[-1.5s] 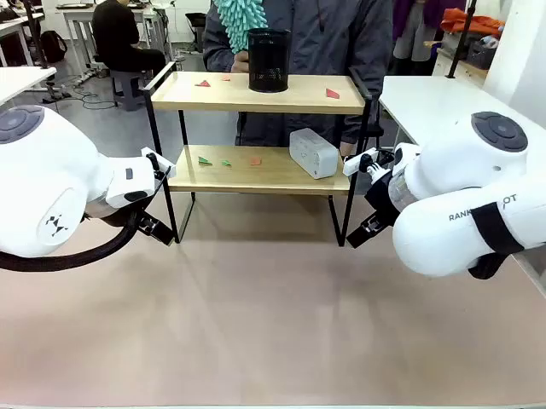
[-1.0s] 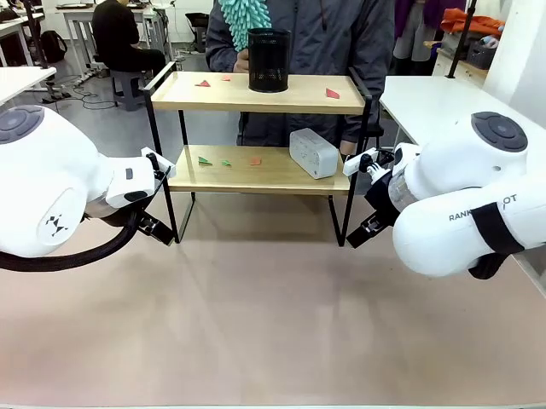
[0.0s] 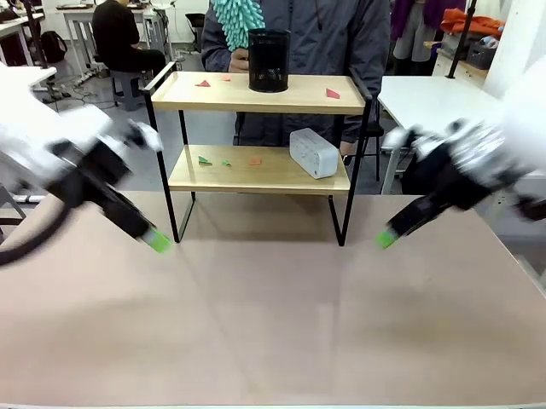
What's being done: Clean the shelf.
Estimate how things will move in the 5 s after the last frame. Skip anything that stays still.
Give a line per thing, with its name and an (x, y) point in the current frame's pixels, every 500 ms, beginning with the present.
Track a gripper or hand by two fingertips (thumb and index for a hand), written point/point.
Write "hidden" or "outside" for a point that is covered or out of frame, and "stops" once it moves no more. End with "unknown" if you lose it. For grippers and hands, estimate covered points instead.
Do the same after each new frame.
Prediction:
turquoise microfiber duster: (239, 19) (231, 20) (224, 21) (167, 51) (111, 81) (111, 84) (111, 87) (113, 89) (113, 88) (109, 89) (107, 89)
hand on the left: (248, 49)/(254, 55) (239, 46)/(246, 54) (230, 44)/(238, 53) (198, 54)/(199, 63) (166, 63)/(160, 72) (165, 65)/(159, 75) (164, 66)/(158, 77) (164, 66)/(158, 78) (164, 66)/(158, 78) (160, 67)/(155, 79) (158, 67)/(154, 79)
hand on the right: (340, 166)/(342, 177) (340, 172)/(343, 182) (341, 177)/(344, 187) (340, 171)/(342, 182) (338, 164)/(340, 176) stops
robot's left gripper: (164, 249)/(153, 232) outside outside outside outside outside outside outside (7, 44)/(18, 104) (39, 57)/(43, 110) (63, 59)/(64, 111)
robot's right gripper: (410, 235)/(387, 243) outside outside outside stops

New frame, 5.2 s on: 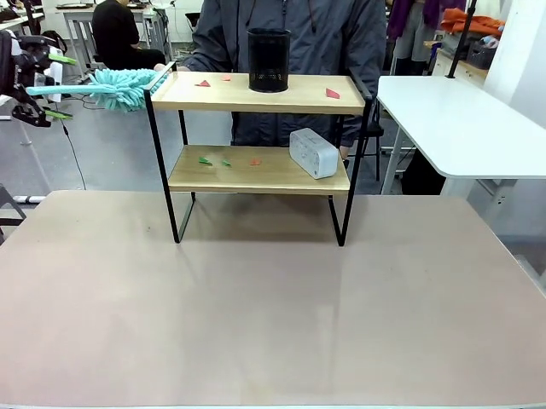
turquoise microfiber duster: (107, 89) (106, 88) (105, 88) (105, 88) (104, 88) (98, 86) (82, 77) (44, 63) (49, 95) (50, 102) (48, 94)
hand on the left: (158, 66)/(154, 78) (158, 66)/(154, 78) (158, 66)/(153, 78) (157, 66)/(152, 78) (155, 65)/(152, 78) (169, 96)/(166, 108) (203, 159)/(196, 169) (213, 154)/(208, 166) (234, 142)/(229, 155) (238, 86)/(262, 110) (235, 14)/(294, 47)
hand on the right: (337, 164)/(340, 176) (338, 164)/(340, 176) (338, 164)/(340, 176) (338, 164)/(340, 176) (338, 164)/(340, 176) (334, 162)/(337, 174) (327, 158)/(330, 170) (323, 156)/(325, 168) (324, 158)/(326, 170) (333, 164)/(336, 177) (347, 175)/(350, 188)
robot's left gripper: (77, 66)/(75, 117) (88, 70)/(84, 119) (91, 73)/(89, 121) (97, 88)/(97, 97) (97, 92)/(97, 95) (94, 88)/(94, 95) (66, 79)/(67, 86) outside outside stops

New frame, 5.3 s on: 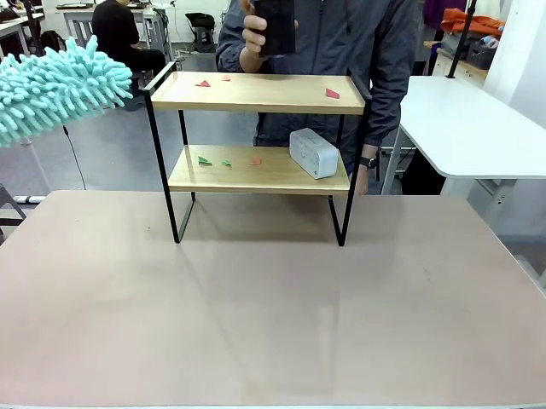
turquoise microfiber duster: (48, 94) (49, 88) (72, 46) (82, 20) (108, 16) (152, 33) (161, 61) (186, 72) (208, 78) (224, 82) (240, 87)
black mesh pen holder: (275, 25) (265, 22) (263, 29) (264, 30) (272, 24) (288, 21) (300, 20) (307, 20) (311, 21) stops
small red paper scrap: (203, 84) (203, 84) (203, 84) (203, 84) (203, 84) (203, 84) (203, 84) (224, 84) (246, 124) (265, 189) (285, 254)
large red paper scrap: (332, 94) (332, 94) (332, 94) (332, 94) (332, 94) (332, 94) (332, 94) (332, 94) (338, 96) (347, 99) (356, 102)
hand on the left: (245, 2)/(296, 23) (267, 7)/(262, 10) (272, 15)/(257, 14) (273, 16)/(259, 14) (281, 12)/(270, 10) (294, 8)/(288, 7) (305, 7)/(302, 6) (312, 7)/(309, 7) (315, 8)/(312, 7) stops
hand on the right: (354, 185)/(358, 199) (340, 166)/(343, 178) (335, 165)/(337, 177) (334, 164)/(336, 177) (338, 166)/(340, 179) (345, 177)/(348, 189) (350, 181)/(353, 194) (352, 183)/(356, 196) stops
robot's left gripper: outside outside outside (48, 26)/(45, 35) (88, 3)/(85, 12) (150, 56)/(145, 61) (158, 87)/(152, 90) (178, 101)/(172, 103) (223, 107)/(216, 110) (259, 117)/(253, 119) (229, 109)/(224, 111)

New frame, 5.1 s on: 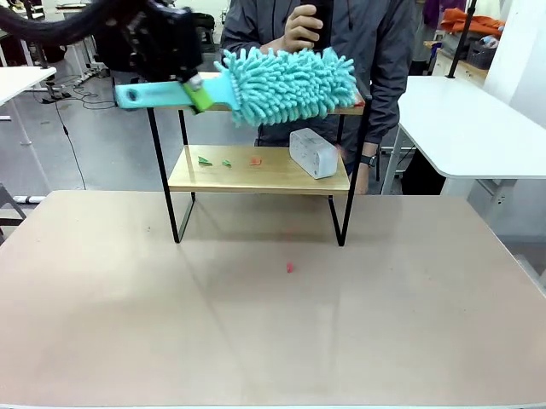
turquoise microfiber duster: (243, 88) (215, 96) (189, 75) (107, 33) (17, 69) (13, 146) (12, 144) (12, 144) (14, 146) (49, 138) (60, 151)
black mesh pen holder: (315, 23) (315, 24) (313, 21) (299, 26) (272, 47) (259, 60) stops
white rectangular speaker: (313, 153) (313, 153) (313, 153) (313, 153) (313, 153) (313, 153) (312, 151) (302, 113) (282, 26) (280, 15) (285, 14)
orange paper scrap: hidden (314, 288) (307, 314) stops
large red paper scrap: (358, 102) (389, 276) (410, 362) stops
hand on the left: (319, 10)/(316, 9) (319, 11)/(316, 10) (317, 8)/(314, 7) (290, 9)/(307, 14) (246, 21)/(295, 41) (248, 40)/(285, 60) (281, 92)/(295, 91) (287, 112)/(304, 100) (275, 36)/(293, 38) (268, 22)/(291, 16) (271, 20)/(295, 15)
hand on the right: (355, 184)/(359, 198) (355, 184)/(359, 198) (355, 184)/(359, 198) (355, 183)/(359, 197) (354, 182)/(358, 196) (353, 181)/(357, 195) (352, 180)/(356, 194) (345, 174)/(349, 187) (334, 160)/(336, 172) (328, 157)/(330, 169) (331, 161)/(333, 173)
robot's left gripper: (215, 108)/(210, 111) (147, 112)/(146, 115) (139, 105)/(138, 109) (3, 14)/(4, 21) outside outside outside outside outside outside outside

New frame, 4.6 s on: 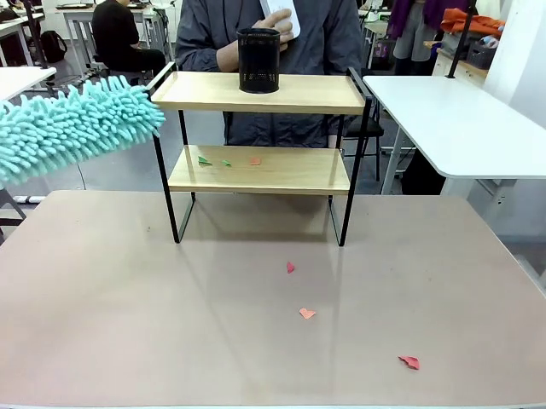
turquoise microfiber duster: (55, 136) (62, 155) (68, 173) (75, 186) (90, 181) (101, 178) (108, 181) (134, 170) (159, 173) (167, 175) (178, 178)
white rectangular speaker: (280, 13) (286, 15) (292, 17) (299, 19) (312, 18) (320, 17) (321, 15) (318, 18) (319, 19) stops
hand on the left: (267, 20)/(290, 12) (272, 20)/(296, 15) (276, 21)/(302, 19) (282, 21)/(309, 21) (295, 17)/(322, 18) (302, 15)/(330, 16) (303, 14)/(330, 14) (301, 16)/(328, 17) (301, 16)/(329, 18) stops
hand on the right: (327, 157)/(329, 169) (332, 163)/(334, 174) (336, 168)/(339, 180) (342, 174)/(344, 186) (348, 179)/(351, 192) (353, 181)/(356, 195) stops
robot's left gripper: outside outside outside outside (46, 219)/(42, 218) (33, 219)/(30, 219) (72, 223)/(66, 223) (116, 197)/(109, 197) (145, 214)/(139, 214) (157, 214)/(150, 213) (165, 216)/(159, 216)

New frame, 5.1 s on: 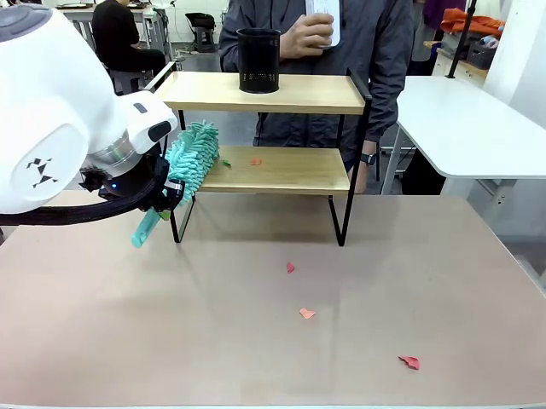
turquoise microfiber duster: (180, 179) (203, 183) (229, 190) (234, 217) (199, 217) (141, 176) (43, 78) (14, 94) (6, 116) (6, 109) (22, 53)
white rectangular speaker: (323, 19) (324, 19) (324, 20) (325, 20) (326, 19) (327, 19) (326, 19) (324, 20) (322, 27) (322, 73) (298, 126)
large green paper scrap: (215, 159) (239, 165) hidden (292, 264) stops
small green paper scrap: (226, 163) (246, 166) (284, 178) (300, 225) (297, 251) stops
orange paper scrap: (255, 162) (255, 162) (288, 173) (327, 222) (338, 250) stops
hand on the left: (305, 16)/(333, 19) (306, 17)/(335, 19) (306, 17)/(335, 19) (307, 17)/(336, 19) (308, 17)/(336, 19) (309, 16)/(336, 19) (308, 17)/(335, 19) (307, 17)/(334, 19) (305, 23)/(332, 28) (300, 61)/(314, 74) (278, 124)/(293, 111)
robot's left gripper: (168, 217)/(162, 217) (186, 216)/(180, 215) (214, 226)/(208, 225) (196, 251)/(193, 248) (155, 241)/(153, 238) (65, 213)/(65, 211) outside outside outside outside outside

